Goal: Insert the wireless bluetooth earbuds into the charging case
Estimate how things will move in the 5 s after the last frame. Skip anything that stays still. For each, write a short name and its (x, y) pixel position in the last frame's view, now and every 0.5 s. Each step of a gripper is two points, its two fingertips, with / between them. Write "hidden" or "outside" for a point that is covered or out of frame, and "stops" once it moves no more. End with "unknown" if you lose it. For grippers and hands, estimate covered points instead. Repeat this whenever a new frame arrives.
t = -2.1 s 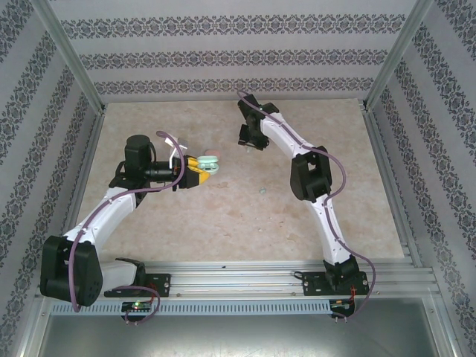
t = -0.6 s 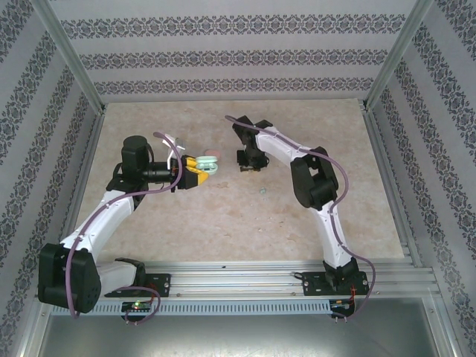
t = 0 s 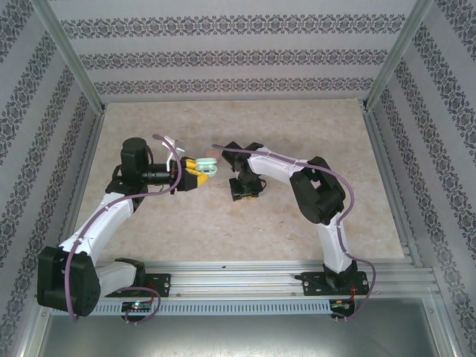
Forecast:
robot's right gripper: (239, 200)/(248, 198) (238, 196)/(247, 196) (237, 193)/(246, 194) (238, 196)/(247, 197) (238, 192)/(246, 193) (237, 195)/(245, 195) (240, 195)/(247, 194) (240, 196)/(246, 195) (244, 196)/(247, 196) (243, 181)/(246, 182) (215, 181)/(218, 181)

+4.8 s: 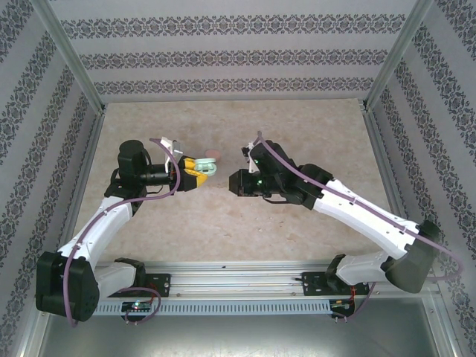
robot's right gripper: (230, 185)/(233, 185) (208, 172)/(210, 172) (204, 168)/(206, 168) (203, 156)/(205, 156) (201, 160)/(204, 160) (203, 163)/(205, 162) (200, 169)/(203, 169) (200, 171)/(205, 170) (199, 170)/(206, 169) (203, 170)/(212, 168) (220, 163)/(230, 163)

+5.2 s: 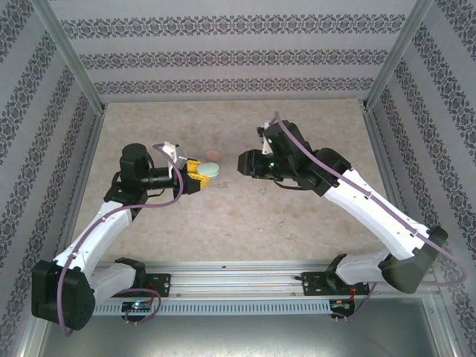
robot's right gripper: (239, 164)/(249, 166) (247, 181)/(256, 183) (217, 172)/(228, 169) (212, 180)/(225, 172) (212, 170)/(225, 162) (208, 164)/(217, 157) (210, 164)/(211, 163) (210, 164)/(211, 163) (207, 162)/(208, 160) (212, 160)/(213, 159) (211, 161)/(212, 159)

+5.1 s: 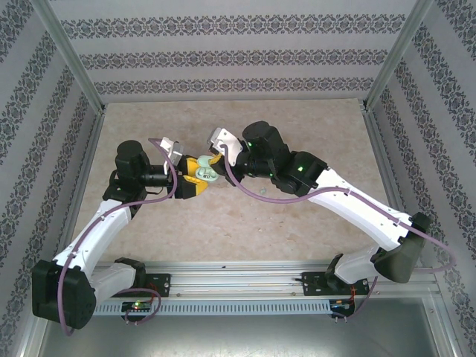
robot's right gripper: (211, 161)/(212, 160) (210, 162)/(211, 161) (211, 162)/(212, 161) (208, 167)/(213, 158) (207, 170)/(217, 157) (236, 148)/(249, 146) (257, 187)/(267, 191) (254, 180)/(259, 182) (256, 183)/(260, 184) (257, 185)/(261, 186) (262, 192)/(268, 194)

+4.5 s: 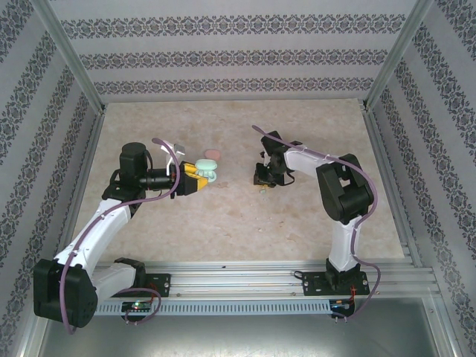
mint green earbud: (263, 190) (263, 194) (263, 197) (263, 197) (263, 198) (264, 199) (265, 198) hidden hidden hidden (213, 166)
robot's right gripper: (257, 185)/(261, 186) (262, 192)/(268, 194) (256, 185)/(263, 184) (255, 198)/(263, 193) (259, 199)/(265, 195) (260, 200)/(266, 196) (262, 198)/(265, 196) (258, 191)/(260, 190) (250, 177)/(252, 177) (237, 166)/(239, 166) (218, 163)/(220, 163)

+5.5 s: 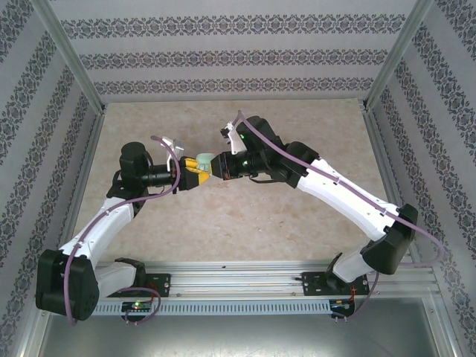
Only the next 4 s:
mint green charging case: (207, 164) (207, 165) (207, 165) (207, 166) (207, 166) (207, 164) (207, 162) (207, 157) (207, 152)
robot's left gripper: (206, 167)/(207, 173) (206, 168)/(207, 173) (206, 169)/(207, 175) (206, 169)/(207, 175) (205, 169)/(207, 175) (206, 166)/(207, 173) (207, 161)/(208, 167) (206, 154)/(208, 159) (206, 150)/(208, 156)
robot's right gripper: (211, 169)/(214, 169) (211, 168)/(213, 168) (209, 168)/(215, 167) (210, 164)/(219, 164) (222, 141)/(232, 143) (206, 147)/(216, 150) (206, 152)/(216, 157) (205, 146)/(212, 155) (203, 146)/(207, 154)

